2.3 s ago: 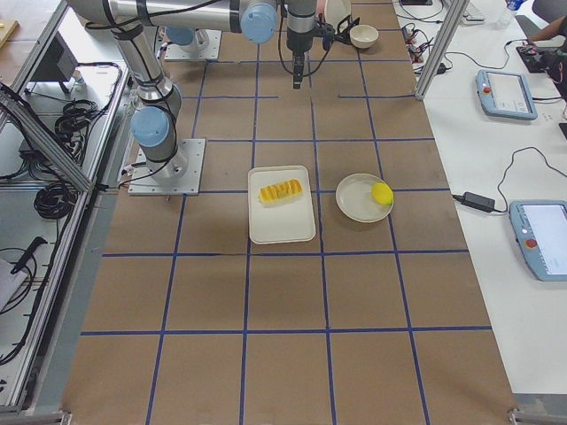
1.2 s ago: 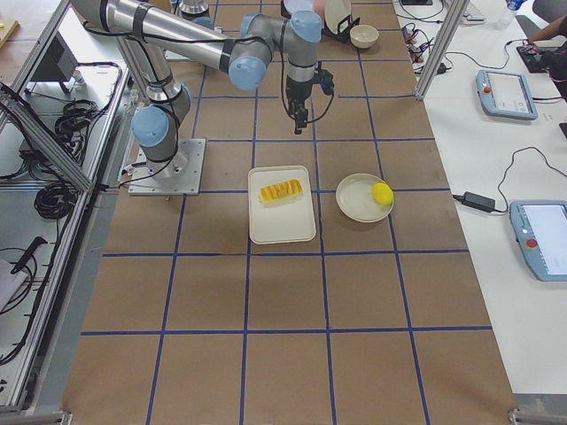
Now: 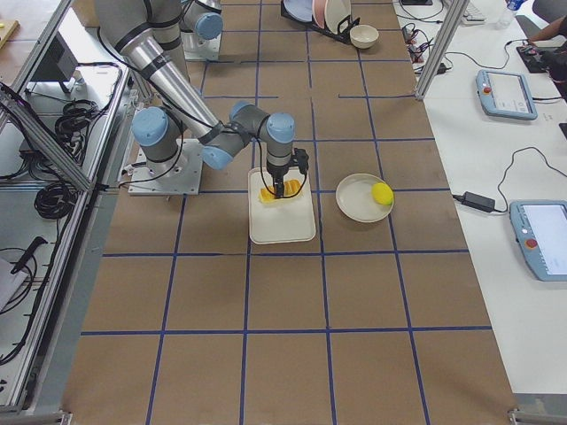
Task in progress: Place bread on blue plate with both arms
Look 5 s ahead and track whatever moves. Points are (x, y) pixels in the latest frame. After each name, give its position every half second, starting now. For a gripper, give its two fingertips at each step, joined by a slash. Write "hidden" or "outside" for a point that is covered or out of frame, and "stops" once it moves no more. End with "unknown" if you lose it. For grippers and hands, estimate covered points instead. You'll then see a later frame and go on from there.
yellow ridged bread: (280, 190) (280, 190) (280, 190) (280, 189) (281, 188) (287, 151) (290, 111) (288, 88) (284, 77) (285, 74) (289, 77)
blue plate: (299, 7) (299, 7) (300, 7) (300, 7) (301, 6) (300, 3) hidden hidden (299, 35) (303, 47) (309, 69)
robot's left gripper: outside outside/(305, 0) outside/(303, 3) (303, 3)/(303, 4) outside outside outside outside outside (308, 36)/(308, 36) (319, 63)/(319, 63)
robot's right gripper: (275, 178)/(278, 198) (276, 180)/(279, 201) (277, 183)/(279, 200) (277, 186)/(279, 199) (278, 190)/(279, 193) (285, 162)/(285, 164) (289, 109)/(289, 111) (286, 89)/(286, 91) (280, 75)/(280, 77) stops

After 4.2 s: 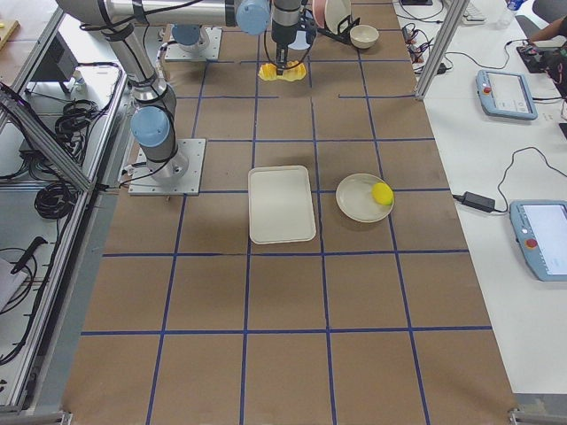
yellow ridged bread: (283, 72) (287, 75) (291, 79) (297, 84) (305, 90) (309, 93) (313, 96) stops
blue plate: (299, 35) (306, 57) (312, 80) (315, 90) stops
robot's left gripper: (299, 15)/(299, 15) (315, 51)/(315, 51) (321, 69)/(321, 70) (323, 71)/(322, 73) (324, 32)/(323, 40) outside/(312, 4) outside outside stops
robot's right gripper: (279, 73)/(279, 75) (278, 73)/(278, 75) (285, 76)/(285, 78) (295, 90)/(295, 91) (303, 92)/(303, 94) (310, 88)/(310, 90) (311, 90)/(311, 92) (312, 84)/(312, 96) (330, 69)/(331, 84) (344, 66)/(348, 81) (336, 66)/(341, 81)

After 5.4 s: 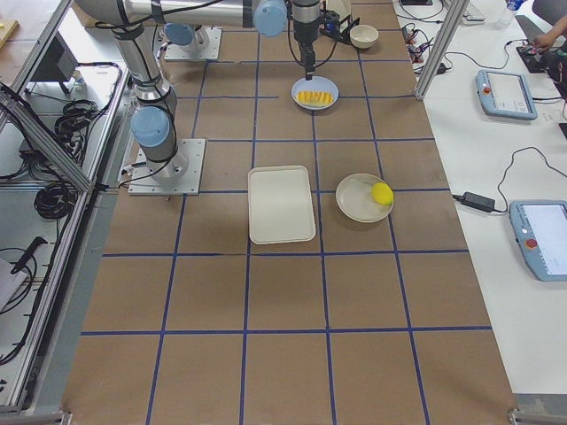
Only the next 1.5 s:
robot's right gripper: (304, 63)/(308, 79) (291, 60)/(292, 77) (292, 55)/(292, 72) (296, 48)/(296, 66)

